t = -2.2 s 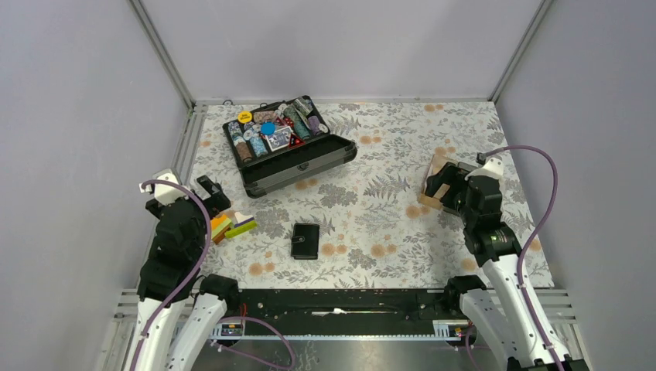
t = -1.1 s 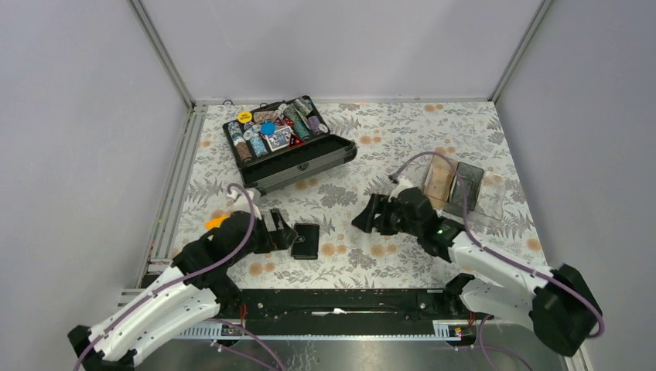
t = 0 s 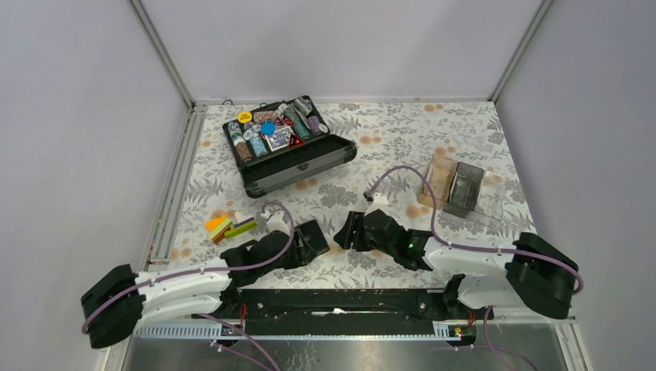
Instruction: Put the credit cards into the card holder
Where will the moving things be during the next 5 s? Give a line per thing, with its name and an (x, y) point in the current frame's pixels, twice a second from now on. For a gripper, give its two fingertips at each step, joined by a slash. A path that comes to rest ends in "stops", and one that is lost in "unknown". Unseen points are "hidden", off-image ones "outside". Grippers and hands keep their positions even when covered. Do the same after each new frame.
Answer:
black card holder with blue sleeves: (312, 240) (317, 239) (323, 240) (337, 247) (343, 248) (339, 236) (349, 236) (343, 228) (335, 215) (342, 230) (343, 234)
robot's left gripper: (306, 255)/(316, 253) (338, 243)/(354, 246) (296, 235)/(321, 233) (313, 247)/(327, 246) (344, 255)/(362, 258) (315, 236)/(339, 236) (338, 243)/(340, 243) (331, 234)/(331, 234) (323, 225)/(323, 225) (329, 237)/(329, 237) (326, 229)/(339, 243)
robot's right gripper: (335, 237)/(349, 237) (349, 232)/(367, 232) (346, 242)/(361, 243) (345, 241)/(360, 242) (364, 236)/(379, 238) (356, 241)/(371, 243) (354, 240)/(369, 242) (353, 229)/(370, 233) (354, 215)/(368, 214) (345, 216)/(353, 213) (346, 219)/(347, 219)

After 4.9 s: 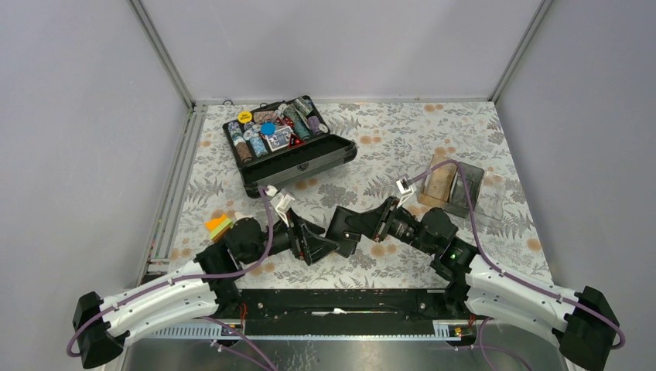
black card holder with blue sleeves: (343, 232) (339, 241) (331, 236) (321, 232) (318, 241) (317, 241) (314, 238) (313, 234) (313, 224) (320, 239) (322, 242)
robot's left gripper: (325, 229)/(339, 243) (331, 229)/(337, 237) (326, 214)/(326, 215) (323, 222)/(324, 223) (322, 231)/(322, 232) (321, 232)/(322, 233) (316, 225)/(317, 226) (316, 224)/(316, 224) (311, 215)/(312, 215) (314, 236)/(315, 236) (315, 235)/(316, 235)
robot's right gripper: (346, 218)/(347, 217) (341, 232)/(342, 232) (336, 220)/(348, 204) (331, 230)/(338, 217) (328, 246)/(330, 238) (326, 255)/(326, 249) (322, 246)/(322, 246) (322, 252)/(322, 252) (326, 240)/(333, 223) (340, 233)/(348, 230) (339, 243)/(351, 241)

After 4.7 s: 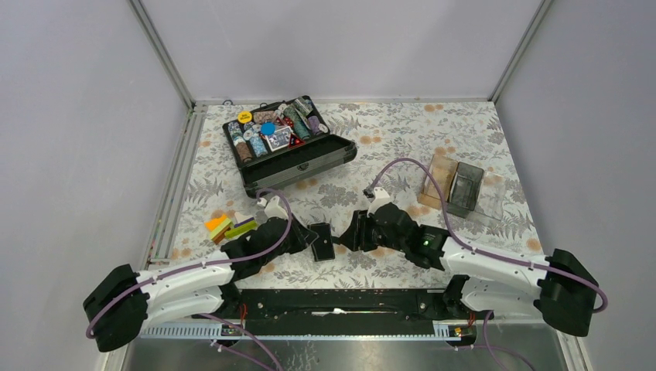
robot's left gripper: (315, 234)/(316, 234) (315, 236)/(316, 235) (314, 237)/(315, 237) (298, 242)/(319, 236) (304, 239)/(327, 234) (307, 240)/(331, 238) (305, 243)/(326, 241) (298, 241)/(318, 240) (286, 237)/(308, 235) (279, 236)/(301, 235) (270, 230)/(295, 228)

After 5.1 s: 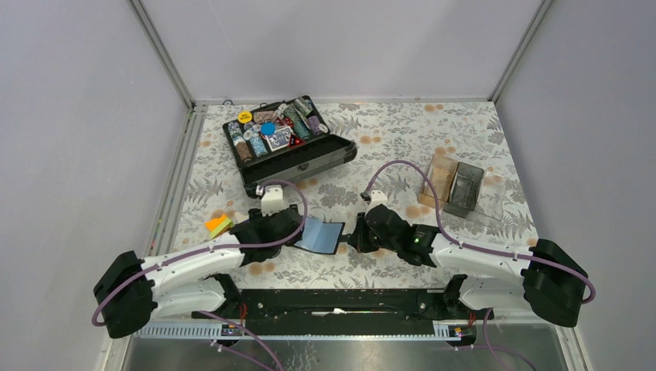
robot's left gripper: (268, 228)/(294, 225) (292, 222)/(319, 223) (295, 234)/(311, 234) (293, 237)/(312, 237) (296, 230)/(323, 231) (291, 207)/(319, 207) (250, 167)/(279, 163) (245, 171)/(274, 167) stops
robot's right gripper: (349, 240)/(349, 240) (351, 241)/(351, 241) (353, 239)/(353, 239) (360, 231)/(361, 231) (363, 225)/(381, 223) (371, 211)/(399, 209) (396, 183)/(424, 188) (412, 172)/(437, 182) (411, 172)/(434, 181) (410, 171)/(431, 179) (413, 170)/(430, 176)

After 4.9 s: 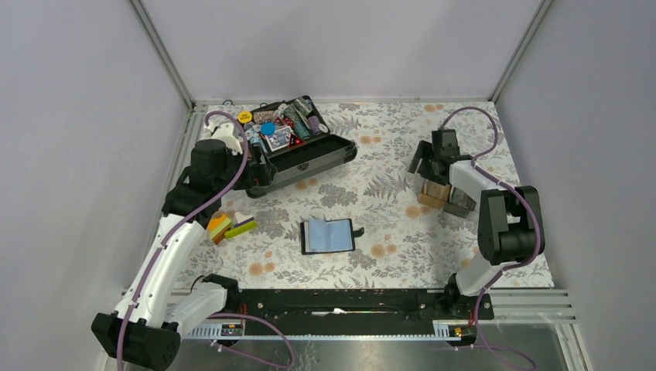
robot's right gripper: (412, 170)/(431, 177) (417, 169)/(428, 173) (420, 170)/(426, 172) (423, 170)/(427, 171) (428, 173)/(429, 173) (422, 173)/(435, 178) (417, 179)/(431, 183) (418, 178)/(425, 180) (418, 175)/(425, 178) stops

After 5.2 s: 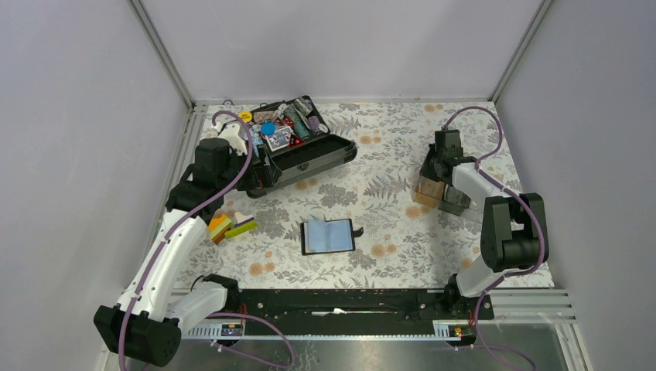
silver credit card with black stripe: hidden hidden hidden hidden hidden (381, 202) (361, 216) (340, 230) (335, 235) stops
robot's left gripper: (252, 175)/(280, 172) (252, 175)/(280, 172) (253, 175)/(281, 172) (253, 175)/(281, 172) (253, 176)/(281, 173) (287, 208)/(312, 209) (293, 238)/(315, 234) (297, 240)/(315, 236) (295, 242)/(310, 238) stops
robot's right gripper: (422, 173)/(424, 173) (425, 174)/(426, 174) (427, 175)/(427, 175) (434, 174)/(434, 174) (441, 160)/(441, 160) (400, 186)/(400, 186) (361, 223)/(361, 223) (346, 226)/(346, 226) (341, 232)/(341, 232) stops

